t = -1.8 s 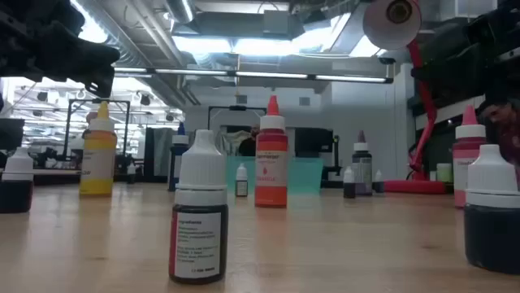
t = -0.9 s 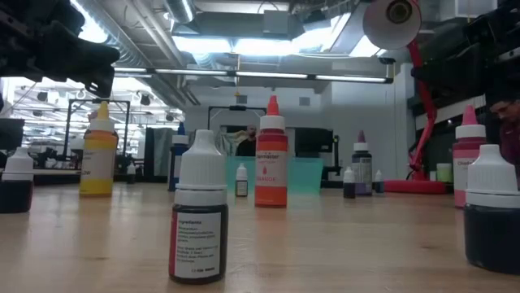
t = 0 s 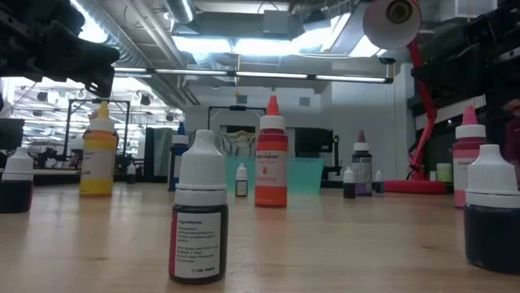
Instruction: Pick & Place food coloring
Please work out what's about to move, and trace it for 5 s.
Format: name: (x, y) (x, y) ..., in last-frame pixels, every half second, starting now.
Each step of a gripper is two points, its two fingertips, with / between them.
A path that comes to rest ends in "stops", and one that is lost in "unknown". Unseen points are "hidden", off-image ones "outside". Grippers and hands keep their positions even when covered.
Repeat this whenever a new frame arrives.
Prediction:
robot's left gripper: (118, 57)/(118, 57) (118, 57)/(118, 57) (118, 57)/(118, 57) (123, 60)/(123, 60) (136, 18)/(136, 18) outside outside (135, 59)/(139, 61) (130, 107)/(140, 108) (127, 140)/(137, 143) (130, 145)/(140, 149)
robot's right gripper: (412, 75)/(412, 75) (412, 75)/(412, 75) (412, 69)/(411, 69) (409, 44)/(408, 45) (397, 34)/(397, 34) (378, 35)/(378, 36) (360, 31)/(361, 31) (354, 26)/(354, 26) (353, 22)/(353, 23) (355, 30)/(355, 31) (355, 32)/(355, 32)

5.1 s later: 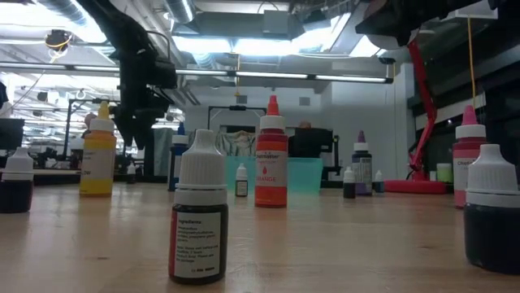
robot's left gripper: (130, 146)/(140, 149) (129, 153)/(139, 155) (131, 153)/(142, 154) (131, 153)/(141, 154) (132, 168)/(142, 171) (132, 170)/(140, 173) (130, 170)/(135, 173) (129, 171)/(131, 172) (130, 172)/(133, 172) (133, 171)/(140, 173) (135, 171)/(140, 172)

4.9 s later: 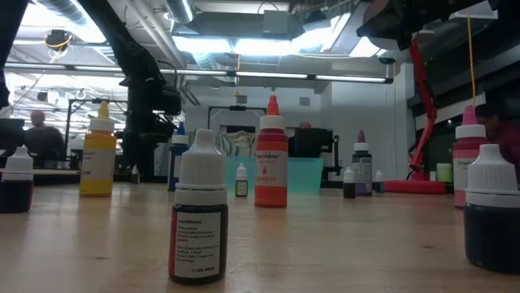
small dark dropper bottle with white cap: (135, 174) (133, 173) (175, 113) (224, 94) (235, 121) (237, 157) hidden hidden hidden hidden hidden
robot's left gripper: (136, 171)/(141, 172) (136, 171)/(138, 171) (179, 108)/(181, 108) (225, 86)/(227, 85) (236, 136)/(238, 136) (243, 164)/(245, 164) (234, 174)/(235, 175) (233, 171)/(237, 171) (236, 112)/(240, 110) (197, 60)/(200, 53) (98, 17)/(96, 1)

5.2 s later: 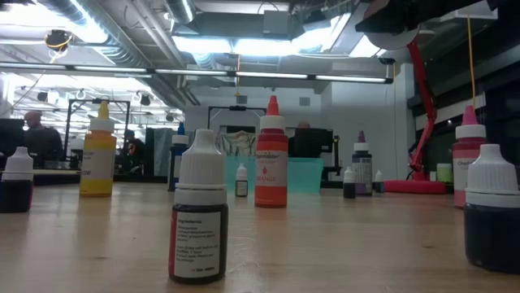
robot's right gripper: (355, 30)/(355, 30) (361, 45)/(361, 45) (364, 50)/(364, 50) (366, 54)/(366, 54) (366, 54)/(366, 54) (367, 55)/(366, 55) (370, 61)/(370, 61) (375, 82)/(375, 82) (376, 88)/(376, 89) (374, 86)/(374, 86) (373, 85)/(373, 85)

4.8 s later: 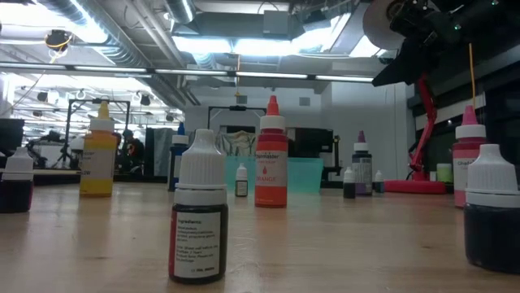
small dropper bottle with white label: hidden hidden hidden (225, 68) (238, 112) (236, 151) (231, 163) hidden hidden hidden hidden
robot's left gripper: outside outside (160, 37)/(162, 32) (226, 69)/(228, 67) (237, 118)/(239, 117) (230, 150)/(231, 149) (229, 170)/(230, 170) (230, 171)/(231, 171) (226, 176)/(227, 176) (227, 176)/(231, 176) (235, 147)/(239, 147)
robot's right gripper: (373, 85)/(373, 85) (373, 85)/(373, 85) (364, 72)/(364, 72) (356, 41)/(356, 41) (355, 23)/(355, 23) (356, 30)/(356, 30) stops

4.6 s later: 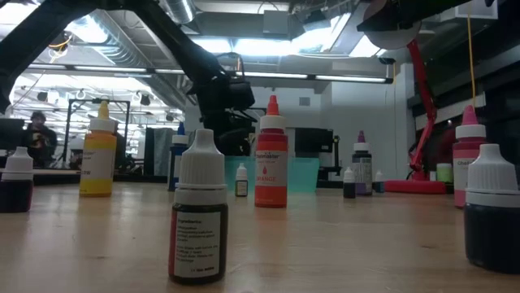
small dark dropper bottle with white cap: (16, 181) (16, 181) (16, 181) (16, 181) (16, 181) (16, 181) (16, 181) (16, 181) (16, 181) (23, 168) (136, 65)
robot's left gripper: (227, 176)/(231, 176) (238, 136)/(243, 135) (222, 107)/(222, 102) (154, 84)/(147, 76) (0, 63)/outside (6, 121)/(14, 121) (34, 170)/(51, 165) (20, 171)/(30, 167) (16, 170)/(22, 168) (25, 167)/(27, 166) (147, 39)/(150, 34)
robot's right gripper: (356, 30)/(356, 30) (356, 31)/(356, 31) (356, 32)/(356, 32) (350, 35)/(350, 36) (351, 34)/(351, 34) (357, 49)/(357, 49) (359, 52)/(359, 52) stops

